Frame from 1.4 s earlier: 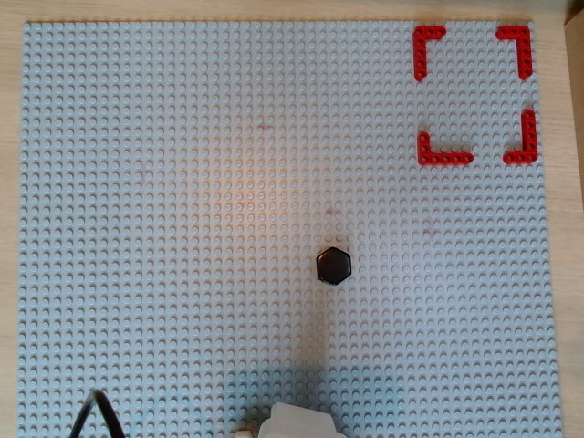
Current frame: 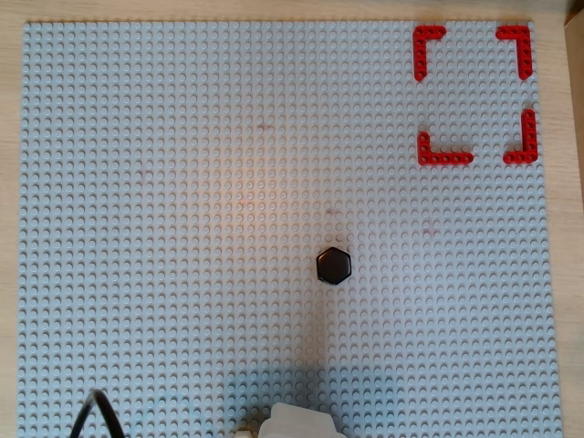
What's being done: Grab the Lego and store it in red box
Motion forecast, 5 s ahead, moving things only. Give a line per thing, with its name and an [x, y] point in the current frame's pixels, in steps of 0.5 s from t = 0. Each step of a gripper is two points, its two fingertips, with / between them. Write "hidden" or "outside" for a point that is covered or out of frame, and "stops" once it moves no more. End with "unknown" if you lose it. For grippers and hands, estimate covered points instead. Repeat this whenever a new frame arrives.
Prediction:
robot gripper: outside outside [308, 339]/[325, 341] [330, 311]/[348, 315] [367, 265]/[387, 270] [336, 262]/[374, 267] [306, 260]/[360, 265] [302, 263]/[358, 268] [301, 265]/[356, 270] [307, 264]/[354, 269] [313, 264]/[352, 269]

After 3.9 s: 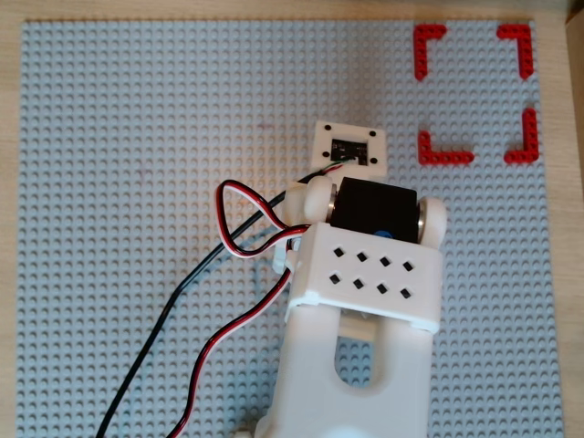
robot gripper: [299, 265]/[357, 270] [305, 264]/[355, 269] [312, 264]/[353, 269] [318, 258]/[353, 263] [325, 229]/[361, 235] [359, 190]/[394, 198] [400, 149]/[433, 160] [440, 107]/[472, 122] [447, 91]/[487, 110] [465, 81]/[512, 104] outside

